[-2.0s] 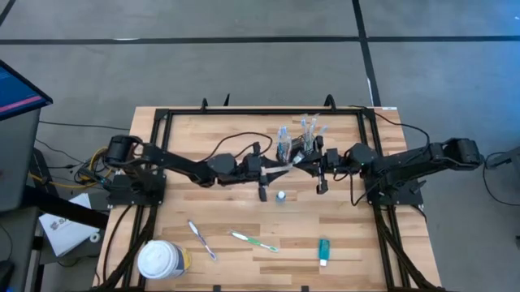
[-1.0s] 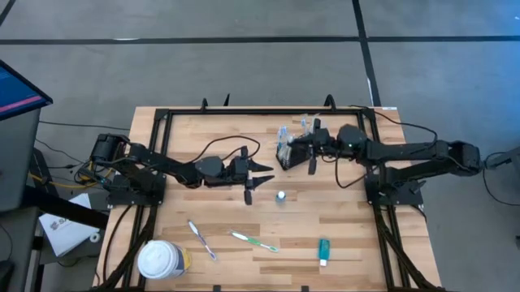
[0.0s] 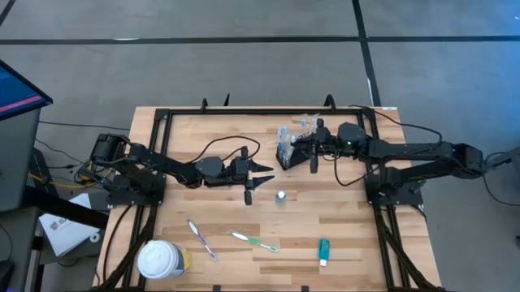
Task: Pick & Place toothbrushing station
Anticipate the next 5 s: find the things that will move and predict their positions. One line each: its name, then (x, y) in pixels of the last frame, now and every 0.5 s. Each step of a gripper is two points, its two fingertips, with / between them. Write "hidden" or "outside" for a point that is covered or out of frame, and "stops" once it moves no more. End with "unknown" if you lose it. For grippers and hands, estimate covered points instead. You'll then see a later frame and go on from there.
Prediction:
robot's right gripper: (291, 143)/(291, 143) (293, 147)/(293, 147) (290, 150)/(290, 150) (288, 150)/(288, 150) (288, 151)/(288, 151) (288, 152)/(288, 151) (286, 151)/(287, 150) (286, 151)/(286, 149) (285, 154)/(287, 148) (286, 155)/(288, 146) (290, 162)/(291, 153)

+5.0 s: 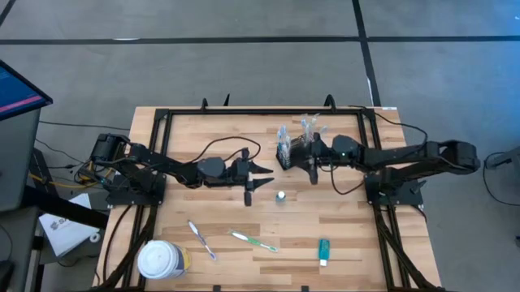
green and white toothbrush: (254, 242) (254, 242) (254, 242) (254, 242) (254, 242) (254, 242) (255, 242) (258, 241) (262, 234) (266, 222) (273, 203)
robot's left gripper: (273, 172)/(274, 179) (267, 212)/(265, 218) (262, 226)/(261, 232) (266, 240)/(264, 246) (264, 243)/(262, 249) (262, 242)/(261, 247) (262, 244)/(262, 245) (264, 242)/(264, 242) (269, 235)/(269, 235) (270, 222)/(270, 222) (278, 201)/(278, 201)

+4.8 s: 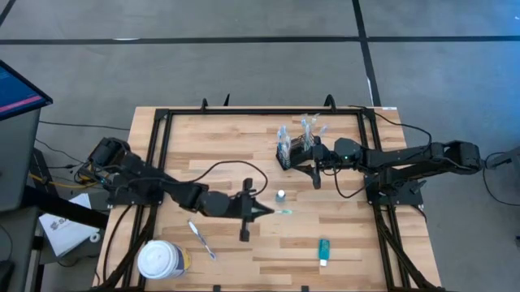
green and white toothbrush: (270, 212) (277, 189) (279, 182) (281, 175) (283, 170) (286, 169) (286, 169) (286, 168) (289, 166) (302, 155) (314, 146)
robot's left gripper: (274, 211)/(274, 211) (280, 188)/(280, 188) (282, 175)/(282, 175) (283, 170)/(283, 170) (288, 168)/(288, 168) (289, 166)/(289, 166) (289, 166)/(289, 166) (288, 164)/(289, 166) (287, 165)/(288, 169) (286, 180)/(287, 185) (286, 187)/(286, 192)
robot's right gripper: (292, 166)/(292, 158) (291, 164)/(292, 156) (291, 168)/(290, 159) (292, 172)/(291, 163) (294, 172)/(292, 162) (294, 171)/(293, 167) (293, 168)/(293, 168) (293, 168)/(293, 168) (295, 165)/(295, 165) (309, 152)/(309, 152) (322, 141)/(322, 141)

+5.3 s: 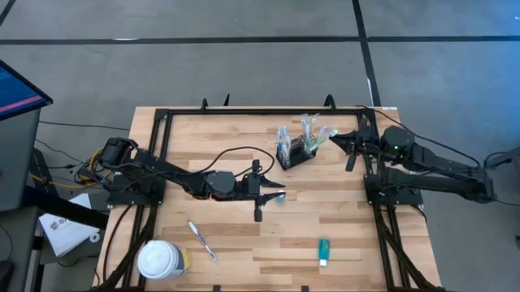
green and white toothbrush: (322, 140) (323, 137) (320, 137) (317, 139) (315, 141) (313, 143) stops
robot's right gripper: (329, 137)/(329, 137) (330, 132)/(330, 132) (329, 130)/(329, 130) (323, 132)/(323, 132) (320, 135)/(320, 135) (320, 137)/(320, 137) (315, 137)/(315, 137) (313, 138)/(315, 136) (315, 137)/(317, 134) (316, 140)/(320, 133) (316, 151)/(319, 144)

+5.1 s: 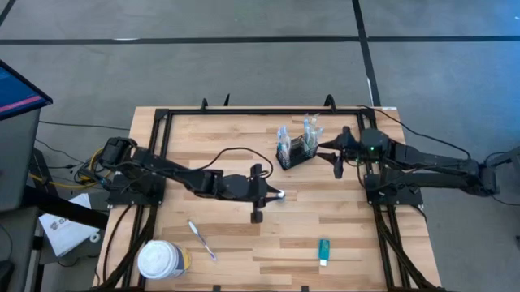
teal toothpaste tube with white cap: (280, 197) hidden hidden hidden hidden hidden (281, 205) (280, 210) stops
robot's left gripper: (281, 192)/(281, 197) (278, 184)/(278, 188) (288, 189)/(288, 193) (288, 193)/(288, 198) (281, 196)/(280, 202) (283, 190)/(282, 200) (281, 188)/(280, 199) (280, 195)/(280, 206) (278, 196)/(276, 205) (263, 201)/(262, 210) (271, 221)/(270, 228)
robot's right gripper: (316, 153)/(318, 146) (315, 158)/(317, 152) (316, 159)/(317, 153) (317, 160)/(318, 154) (317, 160)/(318, 154) (317, 160)/(318, 154) (317, 160)/(318, 154) (316, 161)/(317, 155) (307, 171)/(307, 165) (307, 188)/(307, 182) (307, 191)/(307, 186)

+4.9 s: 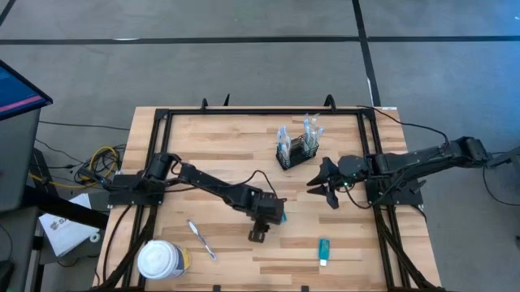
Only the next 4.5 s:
robot's left gripper: (270, 220)/(269, 227) (287, 217)/(286, 224) (284, 223)/(282, 230) (279, 224)/(278, 229) (280, 219)/(278, 225) (283, 207)/(282, 213) (283, 206)/(283, 211) (275, 205)/(274, 211) (264, 198)/(264, 203) (249, 190)/(250, 195)
robot's right gripper: (307, 191)/(307, 185) (307, 191)/(307, 186) (308, 195)/(308, 189) (308, 195)/(308, 189) (308, 195)/(308, 189) (308, 195)/(308, 189) (304, 198)/(303, 192) (294, 203)/(294, 197) (285, 205)/(286, 199) (278, 200)/(279, 195)

